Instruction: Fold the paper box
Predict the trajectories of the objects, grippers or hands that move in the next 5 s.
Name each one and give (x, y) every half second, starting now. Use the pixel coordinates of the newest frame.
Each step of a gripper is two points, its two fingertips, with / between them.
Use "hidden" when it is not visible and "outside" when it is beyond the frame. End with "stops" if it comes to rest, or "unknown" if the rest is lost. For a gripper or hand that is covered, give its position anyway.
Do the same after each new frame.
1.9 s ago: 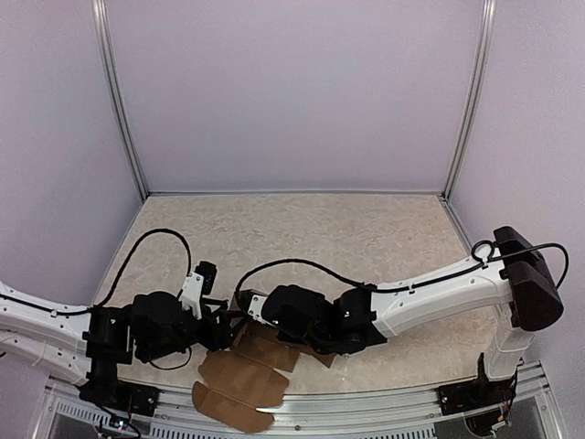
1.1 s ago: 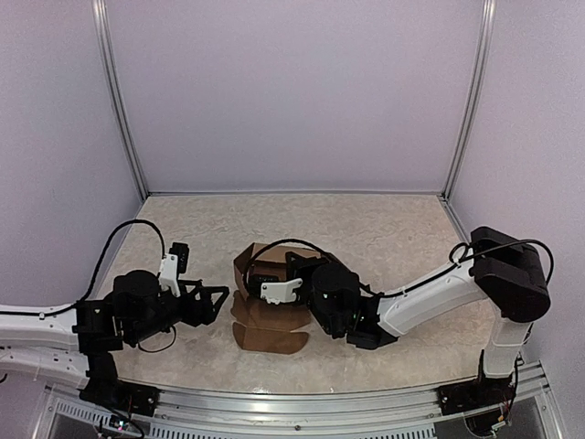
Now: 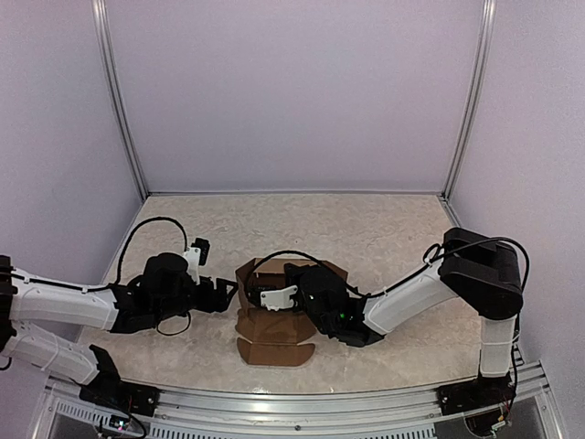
brown cardboard box: (284, 305) (285, 307) (285, 307) (284, 306) (282, 306) (280, 306) (277, 305) (285, 307) (293, 312) (296, 318) (298, 321)
robot's left gripper: (210, 281)/(236, 285) (229, 284)/(254, 290) (236, 288)/(259, 294) (244, 287)/(264, 292) (255, 287)/(259, 288) (253, 283)/(254, 284) (261, 281)/(262, 281) (271, 280)/(272, 280) (283, 279)/(284, 280) (288, 290)/(289, 290) (288, 289)/(293, 293)
robot's right gripper: (288, 266)/(288, 266) (288, 267)/(288, 267) (288, 267)/(288, 267) (287, 270)/(287, 270) (288, 270)/(289, 269) (287, 277)/(289, 266) (270, 282)/(283, 249) (295, 255)/(315, 228) (309, 252)/(309, 252) (297, 261)/(297, 261) (290, 269)/(290, 269)

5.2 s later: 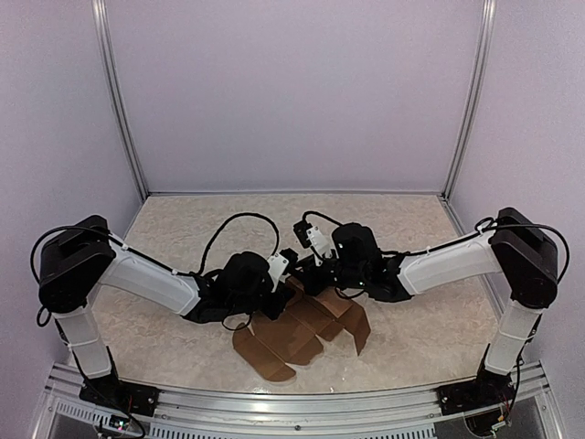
robot's left gripper: (287, 288)/(294, 293) (288, 288)/(296, 294) (285, 285)/(297, 292) (287, 287)/(297, 292) (285, 287)/(296, 291) (292, 291)/(293, 291) (285, 288)/(288, 290) (270, 284)/(295, 296) (270, 279)/(295, 290) (275, 277)/(296, 286) (278, 273)/(294, 280)
robot's right gripper: (289, 270)/(289, 270) (287, 272)/(288, 272) (287, 273)/(287, 273) (286, 273)/(287, 273) (287, 273)/(287, 273) (290, 274)/(290, 273) (296, 276)/(298, 275) (297, 276)/(299, 275) (301, 273)/(302, 273) stops

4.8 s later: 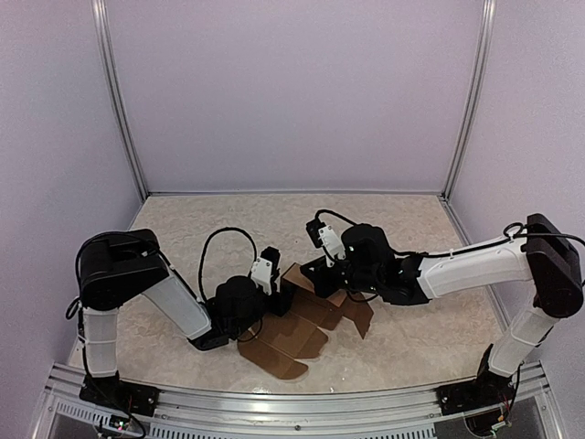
brown cardboard box: (300, 317) (297, 314) (295, 313) (295, 314) (295, 313) (289, 311) (292, 309) (293, 309) (295, 309) (296, 306) (301, 301)
robot's left gripper: (278, 272)/(297, 280) (284, 276)/(288, 278) (286, 277)/(287, 277) (280, 275)/(291, 280) (287, 279)/(288, 279) (275, 276)/(276, 276) (273, 271)/(274, 271) (269, 279)/(270, 280) (276, 278)/(276, 278) (283, 279)/(284, 279) (289, 275)/(290, 275)
robot's right gripper: (301, 270)/(302, 270) (293, 262)/(294, 262) (276, 262)/(276, 262) (274, 272)/(274, 272) (275, 272)/(275, 272) (288, 260)/(288, 260) (317, 253)/(318, 253) (330, 270)/(330, 270) (323, 275)/(324, 275) (314, 267)/(315, 267) (309, 256)/(310, 256)

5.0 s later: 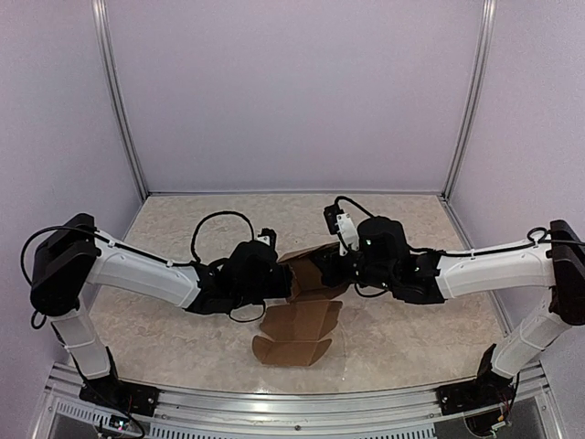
brown cardboard box: (301, 301) (285, 289) (282, 262) (281, 247) (286, 249) (283, 248) (281, 248) (280, 256) (280, 264) (276, 267) (265, 271)
robot's left gripper: (290, 276)/(290, 276) (265, 276)/(266, 275) (266, 261)/(266, 261) (270, 248)/(270, 247) (274, 252)/(274, 252) (272, 249)/(272, 248) (269, 242)/(270, 242) (275, 247)/(275, 246) (269, 248)/(269, 248) (264, 242)/(264, 242) (246, 238)/(247, 238)
robot's right gripper: (310, 256)/(310, 256) (310, 246)/(310, 246) (322, 267)/(322, 267) (317, 252)/(317, 252) (304, 241)/(304, 241) (307, 237)/(308, 236) (313, 247)/(313, 246) (306, 244)/(306, 243) (305, 254)/(305, 254) (312, 251)/(312, 251) (343, 272)/(349, 265)

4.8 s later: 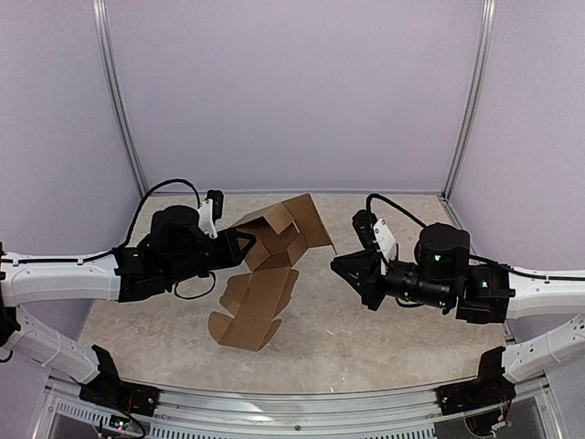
brown cardboard box: (268, 267) (259, 278) (257, 287) (255, 294) (254, 298) (253, 298) (254, 293) (259, 289) (265, 286) (267, 288) (269, 290)
robot's left gripper: (252, 238)/(253, 238) (238, 242)/(239, 242) (239, 245)/(240, 245) (245, 251)/(246, 252) (248, 254)/(249, 254) (243, 252)/(244, 252) (238, 251)/(239, 251) (234, 252)/(235, 252) (233, 252)/(234, 252) (233, 256)/(245, 256) (233, 257)/(253, 257)
robot's right gripper: (332, 265)/(335, 262) (353, 274)/(362, 264) (332, 278)/(337, 268) (316, 280)/(320, 269) (300, 277)/(304, 267) (286, 274)/(295, 261) (274, 266)/(290, 251) (269, 257)/(284, 247) (277, 245)/(278, 244) stops

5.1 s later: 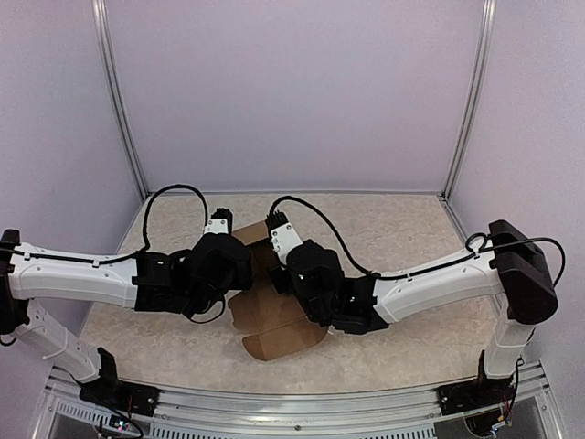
brown cardboard box: (270, 290) (267, 290) (260, 288) (263, 296) (275, 311) (284, 321) (286, 324) (287, 326) (287, 325) (284, 323) (291, 321)
robot's left gripper: (234, 257)/(249, 257) (239, 257)/(240, 257) (235, 253)/(236, 253) (239, 248)/(240, 248) (275, 267)/(276, 268) (294, 283)/(296, 284) (296, 290)/(299, 293) (295, 291)/(301, 297) (284, 293)/(291, 300) (285, 292)/(290, 296) (293, 291)/(294, 291)
robot's right gripper: (278, 244)/(279, 244) (281, 248)/(282, 248) (262, 259)/(283, 248) (294, 285)/(319, 263) (317, 287)/(339, 262) (326, 268)/(331, 264) (309, 268)/(309, 268) (301, 276)/(301, 276) stops

